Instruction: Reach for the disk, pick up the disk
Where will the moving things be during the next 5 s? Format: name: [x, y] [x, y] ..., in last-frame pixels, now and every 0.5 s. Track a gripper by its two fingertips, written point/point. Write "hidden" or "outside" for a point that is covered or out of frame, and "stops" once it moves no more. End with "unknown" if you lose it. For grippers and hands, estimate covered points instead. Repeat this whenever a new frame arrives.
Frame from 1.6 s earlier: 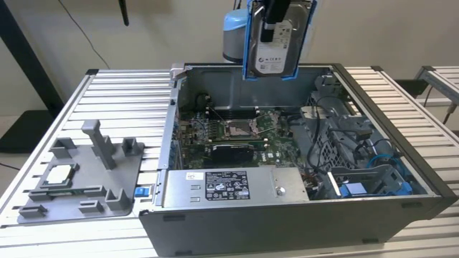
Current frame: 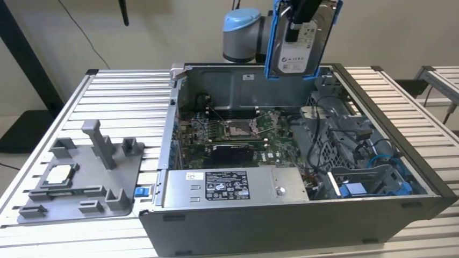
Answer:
hard drive in blue caddy: [302, 34] [309, 33] [316, 33] [324, 32] [330, 32] [333, 31] [336, 29] [338, 26] [339, 23] [341, 22] [344, 23]
gripper: [289, 36]/[289, 36] [297, 36]/[297, 36] [304, 36]/[304, 36] [313, 36]/[313, 36] [321, 36]/[321, 36] [323, 36]/[323, 36] [324, 35]/[324, 35] [326, 28]/[326, 28] [327, 25]/[327, 25] [329, 22]/[329, 22] [333, 24]/[333, 24]

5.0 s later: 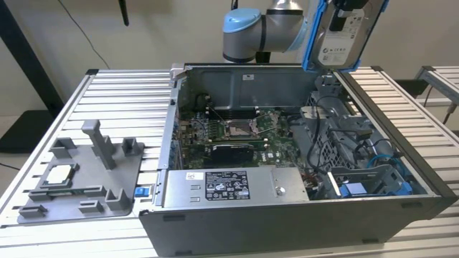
hard drive in blue caddy: [344, 23] [347, 25] [350, 27] [354, 29] [356, 31] [358, 32] [361, 34] [363, 36] [366, 38] [368, 40] [371, 42]
gripper: [333, 24]/[333, 24] [337, 28]/[337, 28] [339, 30]/[339, 30] [341, 31]/[341, 31] [343, 32]/[343, 32] [344, 34]/[344, 34] [346, 36]/[346, 36] [348, 37]/[348, 37] [350, 39]/[350, 39] [353, 40]/[353, 40] [355, 42]/[355, 42]

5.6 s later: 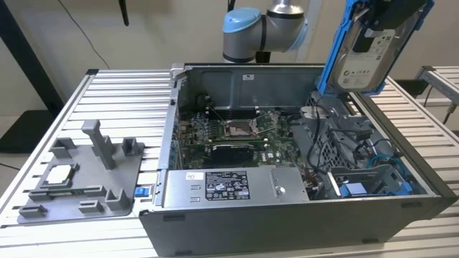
hard drive in blue caddy: [374, 44] [379, 48] [383, 52] [387, 55] [391, 59] [400, 68] [410, 78] [418, 87] [421, 92] stops
gripper: [358, 45]/[358, 45] [361, 47]/[361, 47] [364, 50]/[364, 50] [367, 53]/[367, 53] [372, 58]/[372, 58] [383, 68]/[383, 68] [394, 78]/[394, 78] [403, 86]/[403, 86] [407, 91]/[407, 91] stops

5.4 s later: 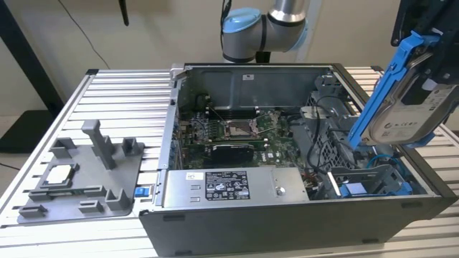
hard drive in blue caddy: [422, 95] [418, 99] [416, 102] [413, 107] [411, 113] [413, 114] [414, 115] stops
gripper: [407, 93]/[407, 93] [404, 96]/[404, 96] [402, 99]/[402, 99] [400, 104]/[400, 104] [399, 110]/[399, 110] [397, 113]/[397, 113] [403, 113]/[403, 113] stops

